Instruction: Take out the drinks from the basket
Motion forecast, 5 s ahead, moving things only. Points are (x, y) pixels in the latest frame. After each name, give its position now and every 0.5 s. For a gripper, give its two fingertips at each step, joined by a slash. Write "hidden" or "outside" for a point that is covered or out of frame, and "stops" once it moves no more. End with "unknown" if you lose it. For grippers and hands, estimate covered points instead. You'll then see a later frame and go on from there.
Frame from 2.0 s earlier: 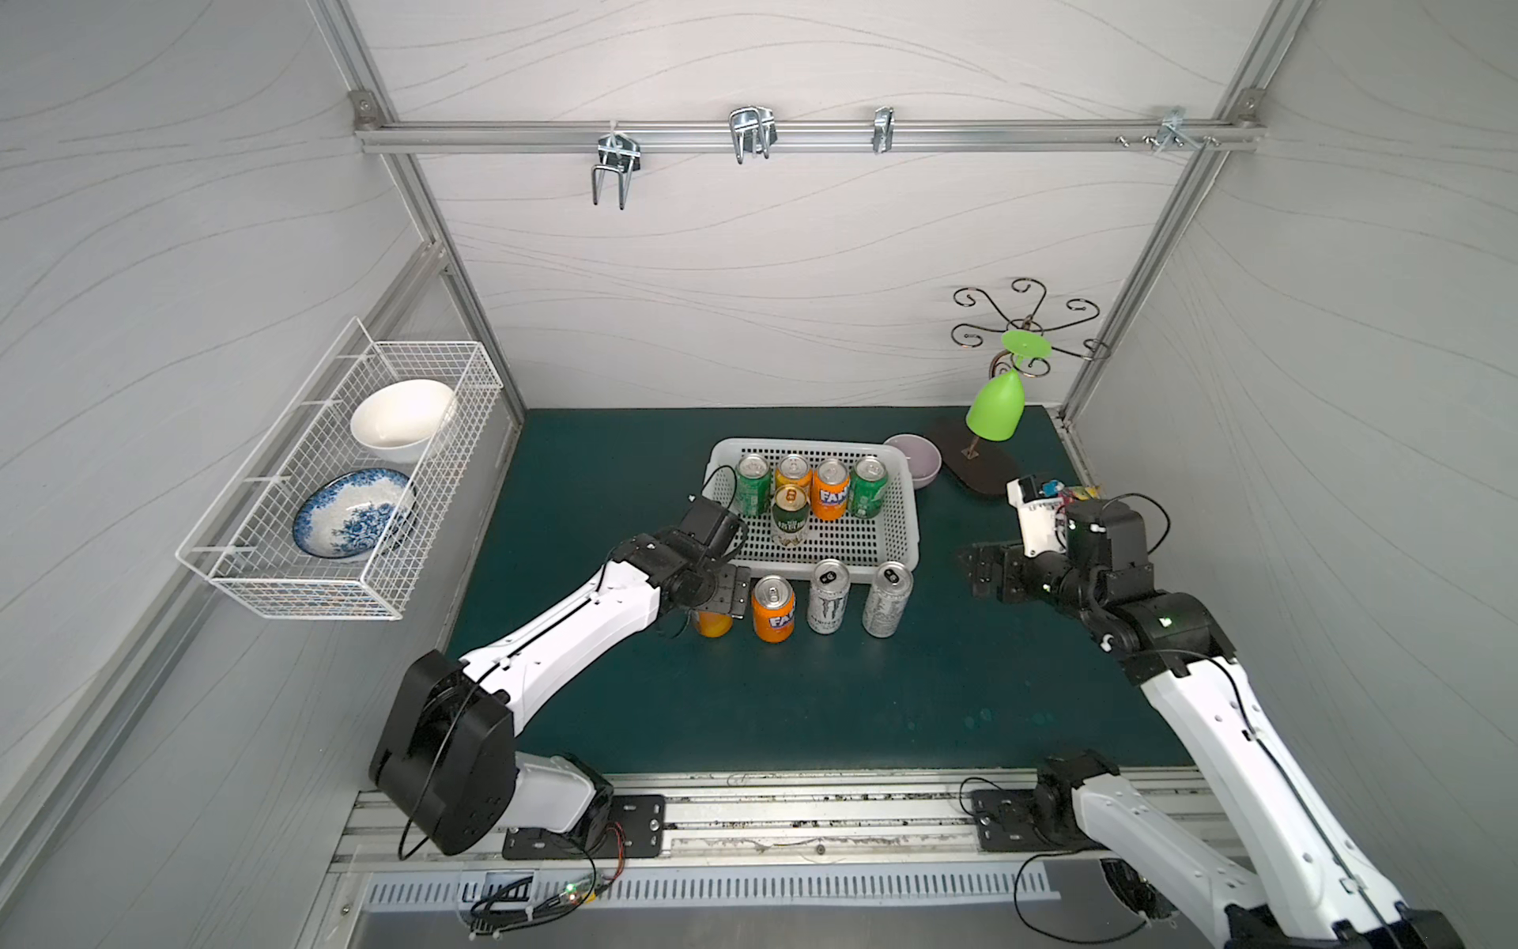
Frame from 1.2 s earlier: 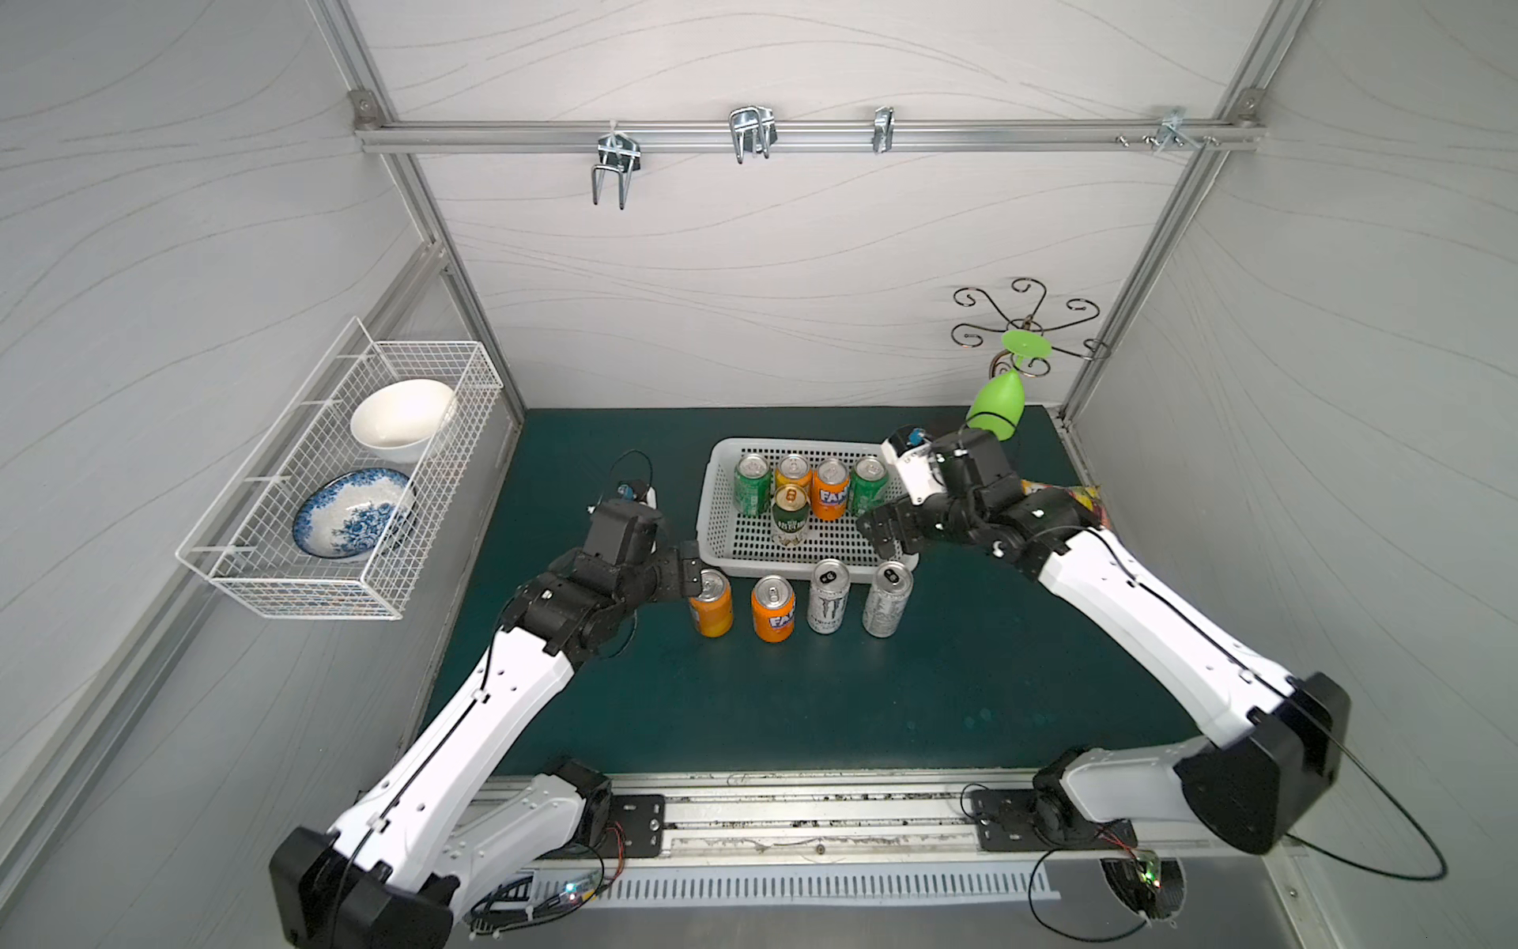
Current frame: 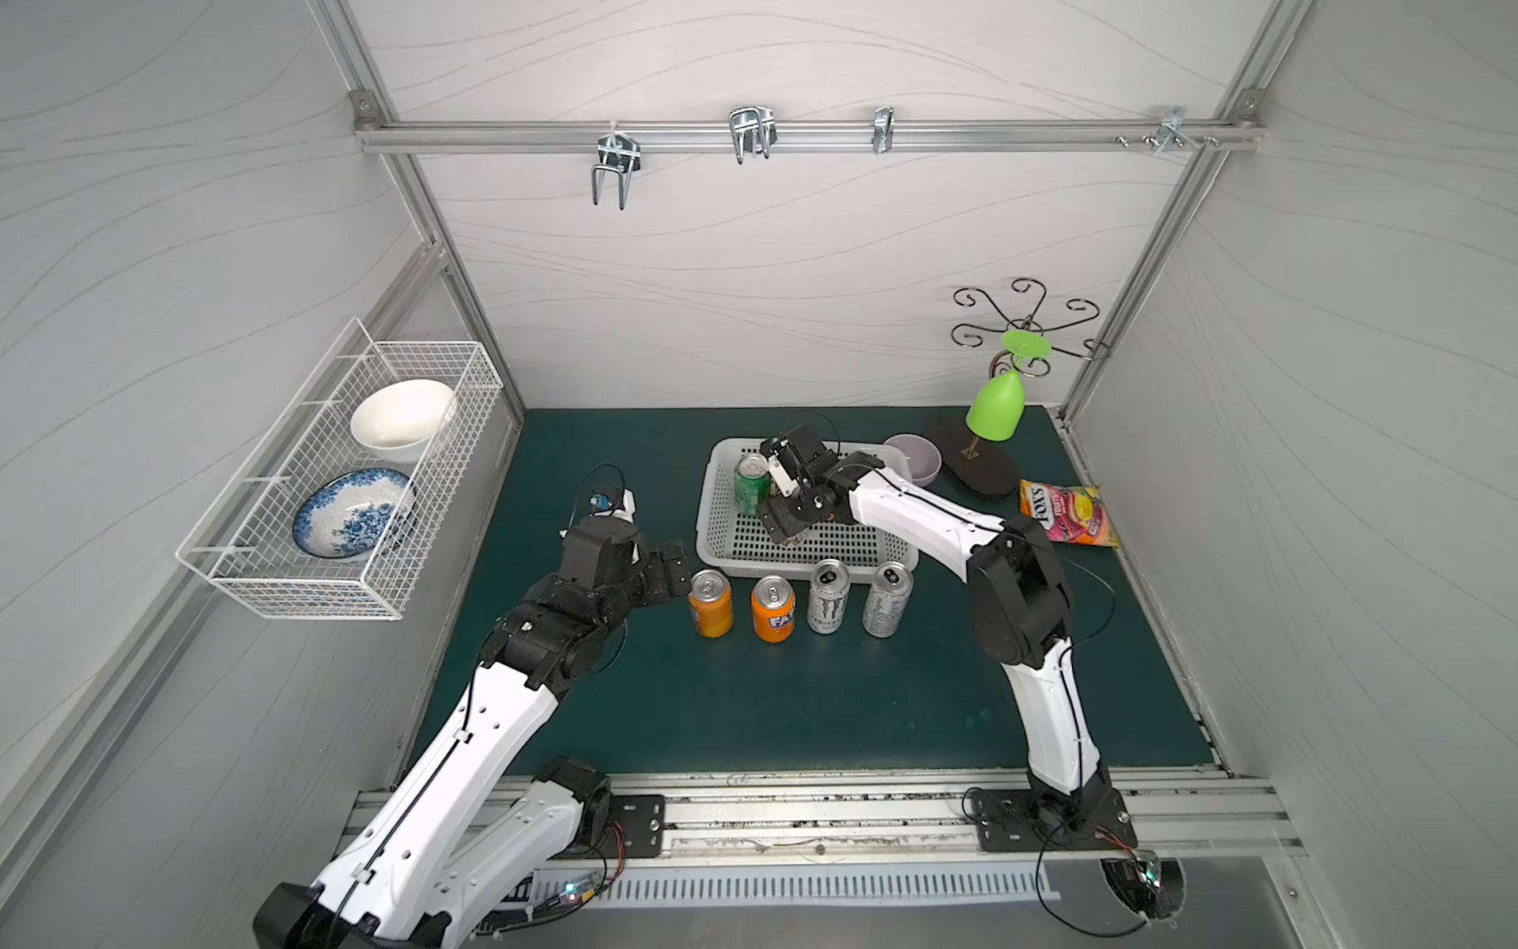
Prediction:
dark green can with gold top: (790, 512) (790, 512) (798, 513) (822, 504) (862, 545) (889, 638) (892, 660) stops
robot's left gripper: (622, 557)/(684, 549) (625, 558)/(687, 551) (629, 559)/(690, 552) (633, 560)/(694, 554) (634, 560)/(694, 554) (633, 560)/(694, 554) (632, 559)/(693, 553) (633, 559)/(693, 553) (633, 557)/(693, 551) (644, 546)/(704, 540) (690, 495)/(747, 500)
robot's right gripper: (770, 522)/(809, 498) (778, 522)/(808, 503) (791, 529)/(820, 509) (806, 499)/(839, 474) (860, 557)/(895, 525) (882, 646)/(913, 611) (884, 664)/(916, 635) (877, 671)/(907, 643) (880, 664)/(915, 639) (874, 658)/(920, 629) (897, 616)/(949, 586)

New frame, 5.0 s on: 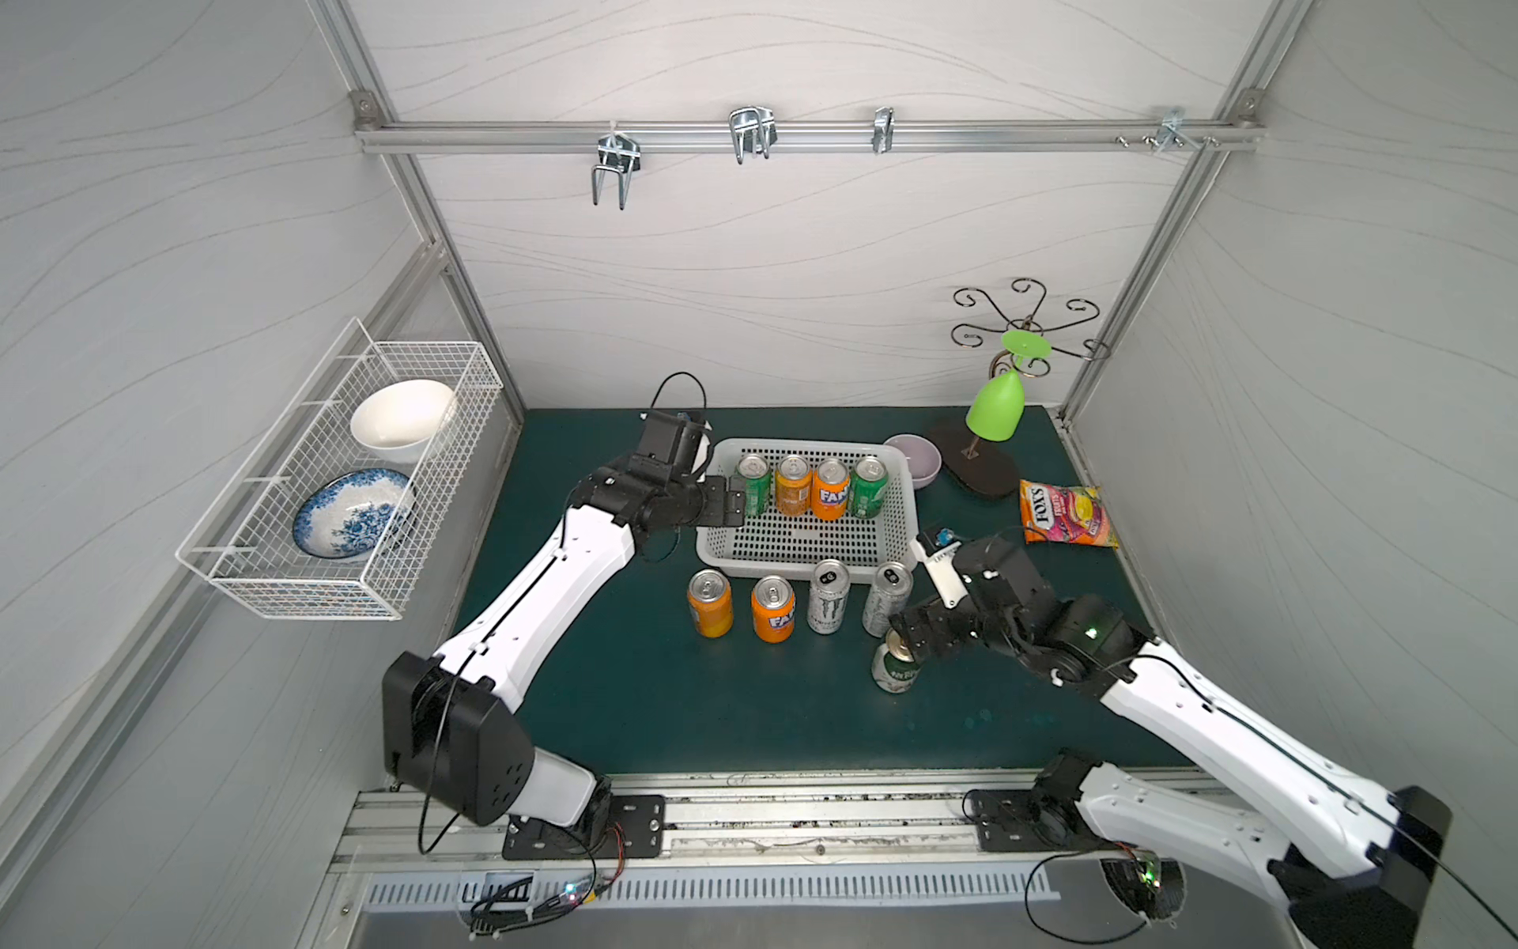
green Sprite can: (752, 484) (752, 484) (752, 484) (752, 484) (752, 484) (746, 490) (738, 475) hidden hidden (690, 657) hidden
robot's left gripper: (690, 495)/(747, 500) (722, 467)/(773, 484) (733, 459)/(778, 481) (733, 469)/(769, 489) (737, 468)/(770, 486) (736, 473)/(766, 489) (711, 451)/(748, 467) (668, 495)/(712, 508) (638, 586)/(684, 597) (659, 639)/(703, 653) (678, 642)/(720, 656)
robot's right gripper: (897, 616)/(949, 586) (932, 602)/(986, 575) (940, 604)/(996, 578) (942, 605)/(998, 580) (940, 605)/(996, 580) (940, 603)/(996, 579) (924, 591)/(979, 568) (909, 565)/(962, 544) (893, 535)/(945, 513) (876, 508)/(925, 487) (862, 497)/(909, 475)

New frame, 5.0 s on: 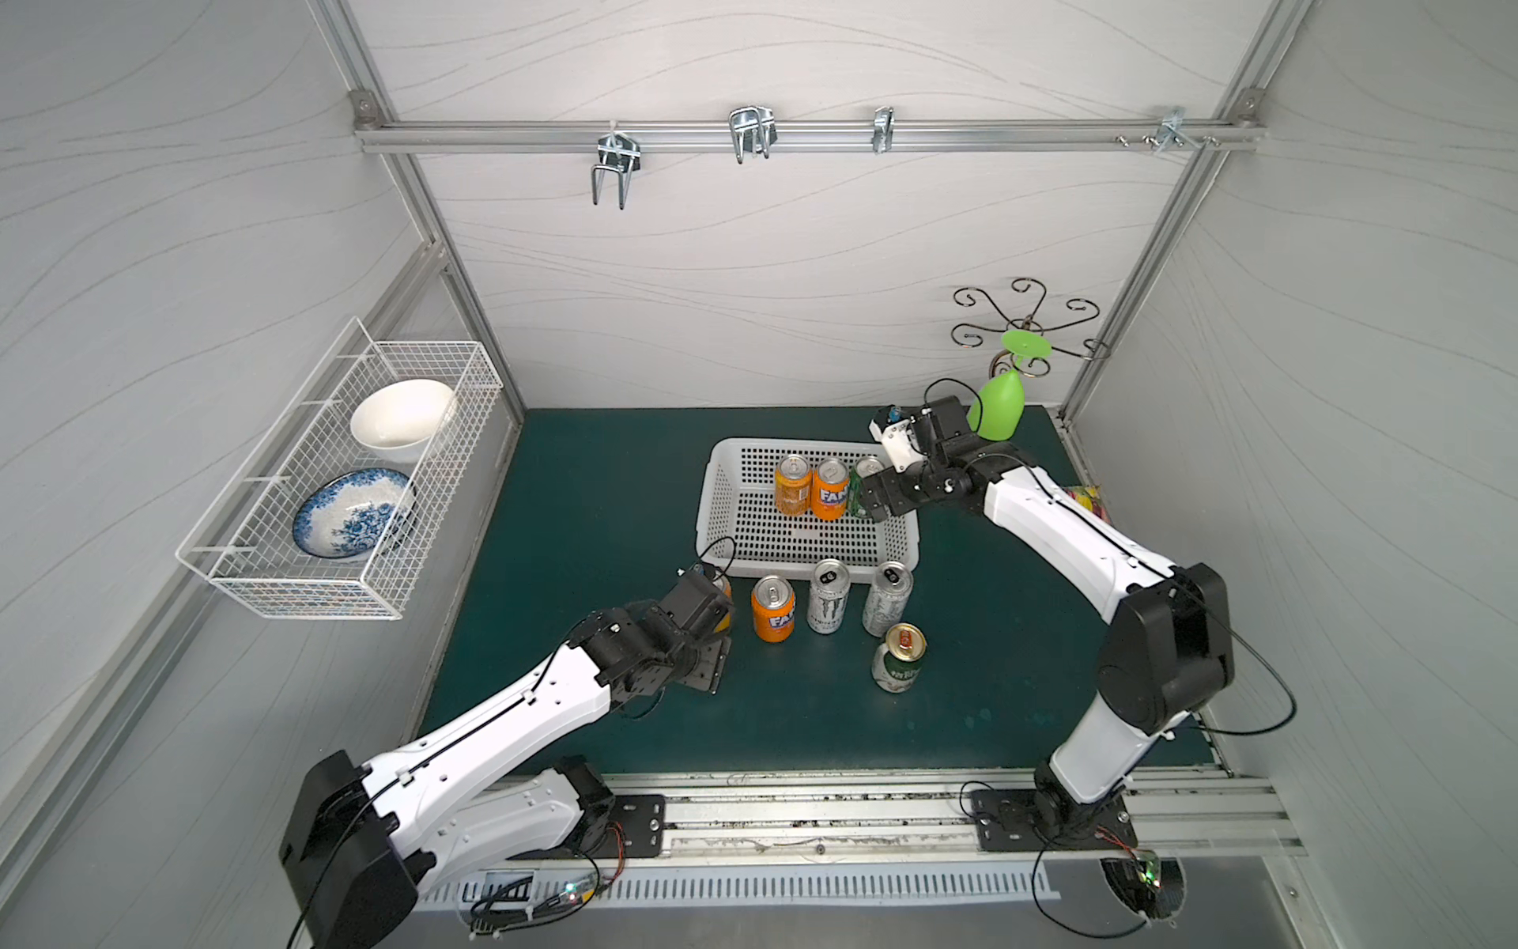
green Sprite can: (868, 486) (868, 486) (868, 486) (868, 486) (869, 488) (872, 491) (865, 482) (841, 563) (842, 640) (830, 651) (828, 664)
robot's left gripper: (678, 642)/(720, 656) (682, 650)/(724, 665) (673, 629)/(731, 648) (654, 592)/(717, 613) (648, 591)/(712, 612) (650, 585)/(712, 608) (649, 558)/(712, 574) stops
robot's right gripper: (862, 497)/(909, 475) (863, 493)/(908, 472) (858, 486)/(898, 465) (853, 488)/(889, 467) (854, 492)/(884, 474) (862, 496)/(890, 479) (863, 477)/(895, 453) (839, 573)/(868, 537) (841, 653)/(867, 618) (823, 659)/(849, 625) (821, 674)/(847, 641)

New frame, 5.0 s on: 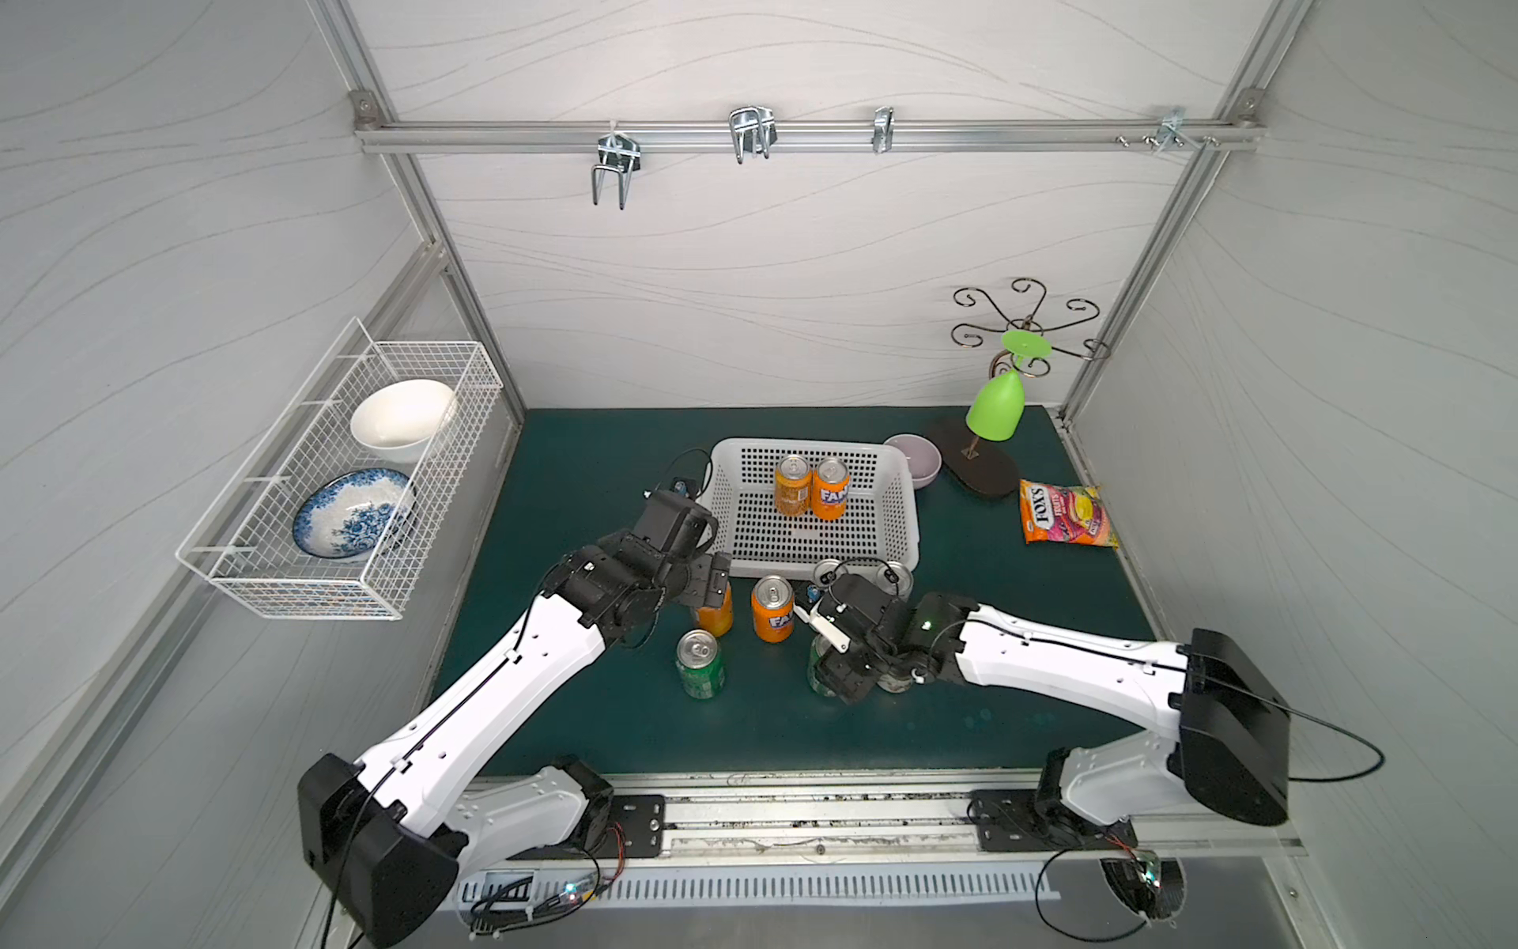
light orange soda can: (792, 484) (792, 484) (792, 484) (792, 484) (792, 484) (792, 484) (790, 486) (786, 487) (778, 475) (761, 518) (758, 616)
robot's left gripper: (656, 554)/(719, 569) (672, 523)/(735, 537) (700, 490)/(760, 506) (744, 465)/(796, 484) (769, 473)/(813, 495) (773, 480)/(810, 500) (782, 472)/(814, 491) (781, 477)/(809, 494) (762, 457)/(794, 476) (736, 496)/(775, 519) (724, 603)/(762, 633)
robot's right gripper: (822, 673)/(848, 641) (814, 676)/(846, 635) (815, 653)/(854, 603) (876, 593)/(922, 553) (908, 592)/(958, 561) (918, 595)/(968, 565) (917, 597)/(967, 567) (919, 601)/(969, 574) (915, 595)/(964, 570) stops

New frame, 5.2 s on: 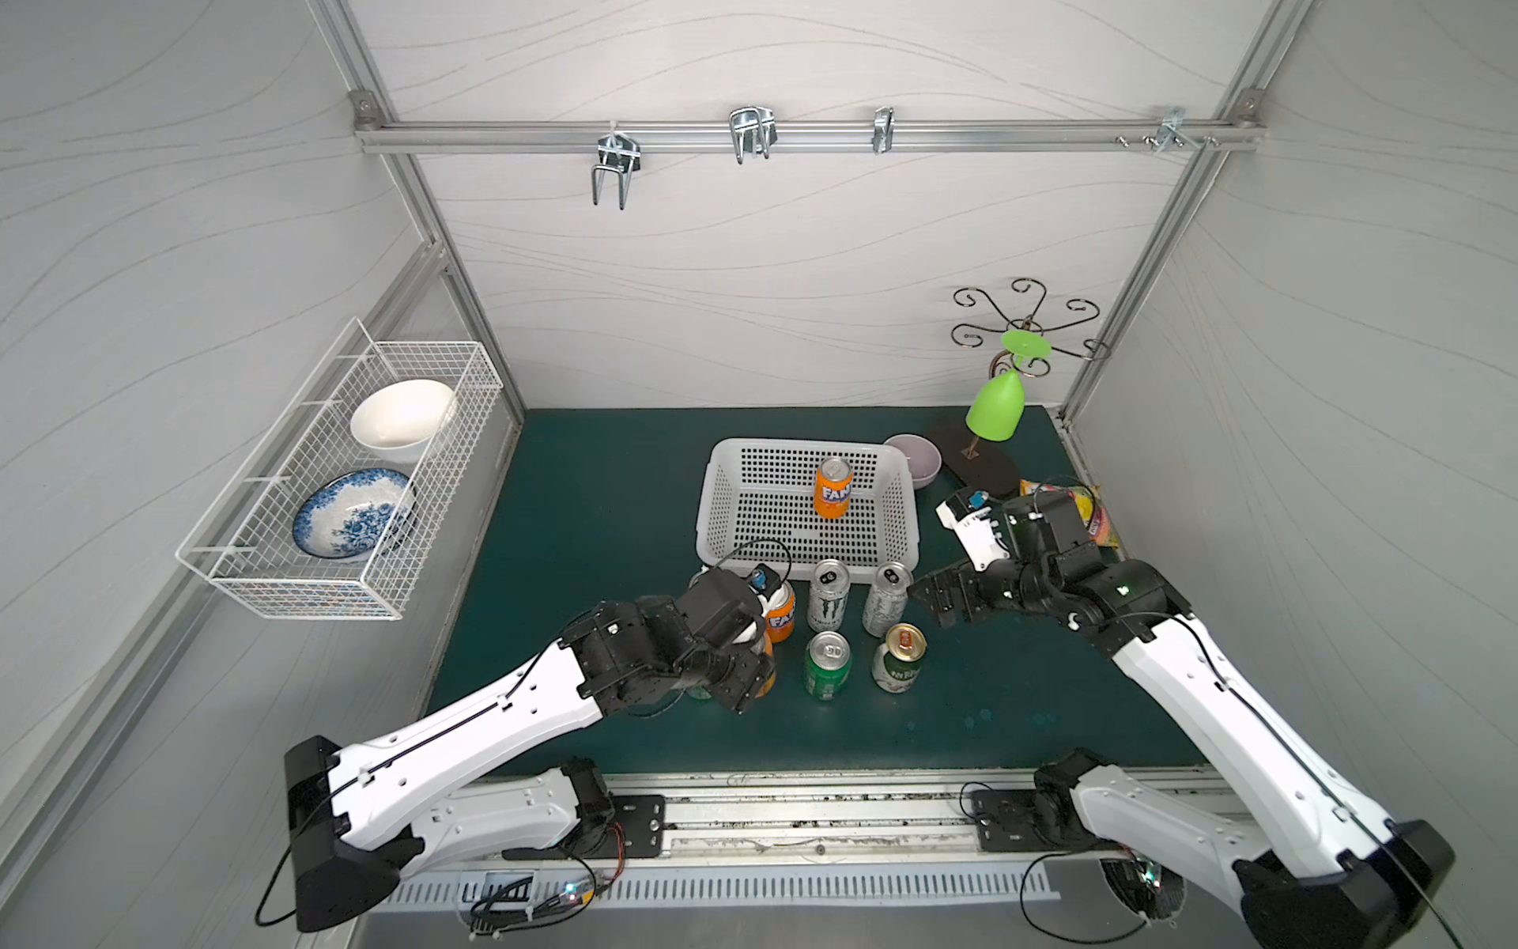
orange Fanta can: (830, 489) (830, 489) (830, 489) (830, 489) (830, 489) (830, 489) (830, 489) (830, 489) (837, 484) (855, 478) (872, 566)
robot's left gripper: (735, 638)/(770, 670) (755, 642)/(789, 672) (756, 647)/(790, 676) (753, 638)/(794, 671) (743, 621)/(792, 659) (694, 555)/(755, 584) (663, 550)/(727, 567) stops
robot's right gripper: (912, 590)/(961, 566) (912, 590)/(961, 566) (908, 590)/(956, 567) (901, 578)/(949, 555) (888, 553)/(935, 529) (841, 505)/(885, 481) (817, 494)/(857, 472) (816, 488)/(850, 468) (822, 486)/(849, 470) (840, 465)/(870, 444) (867, 534)/(898, 503)

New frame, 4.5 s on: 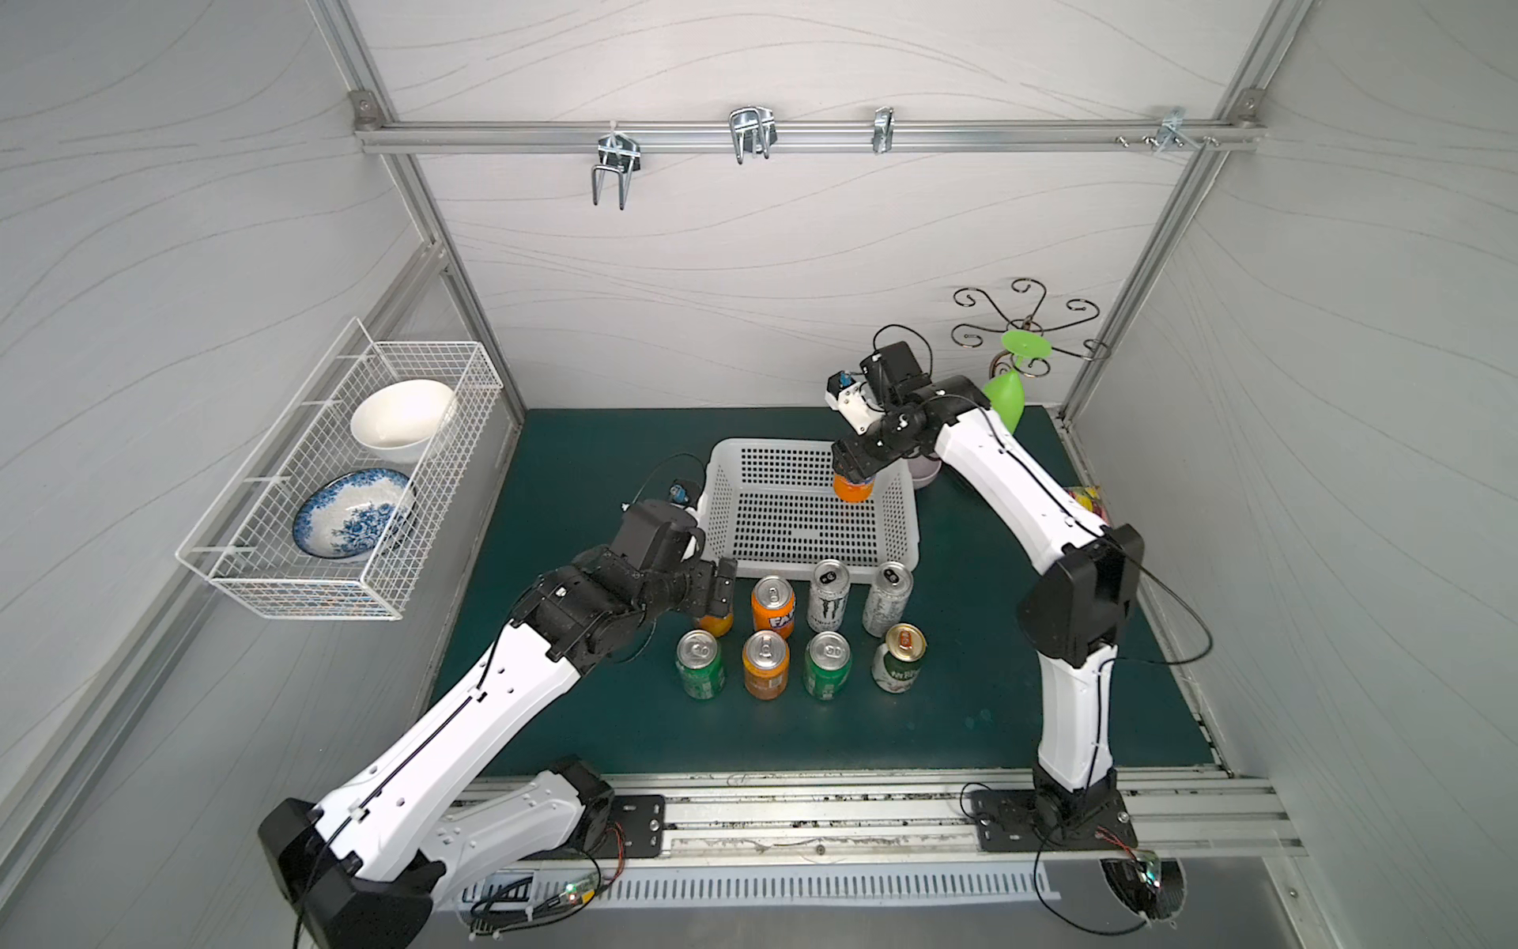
orange Fanta can: (854, 472) (871, 560) (884, 643) (878, 688) (866, 705) stops
robot's left gripper: (670, 553)/(732, 570) (672, 554)/(734, 571) (672, 554)/(734, 571) (673, 555)/(734, 572) (673, 555)/(734, 572) (672, 555)/(733, 571) (668, 548)/(731, 563) (575, 503)/(642, 489) (534, 533)/(595, 507) (539, 551)/(598, 528) (552, 555)/(611, 537)
robot's right gripper: (839, 466)/(868, 446) (865, 525)/(896, 494) (881, 660)/(906, 619) (861, 695)/(886, 657) (853, 709)/(876, 673) (848, 716)/(873, 677) (837, 699)/(873, 648) (893, 570)/(944, 538) (1002, 517)/(1061, 525) (989, 551)/(1042, 561) (955, 542)/(1005, 540)

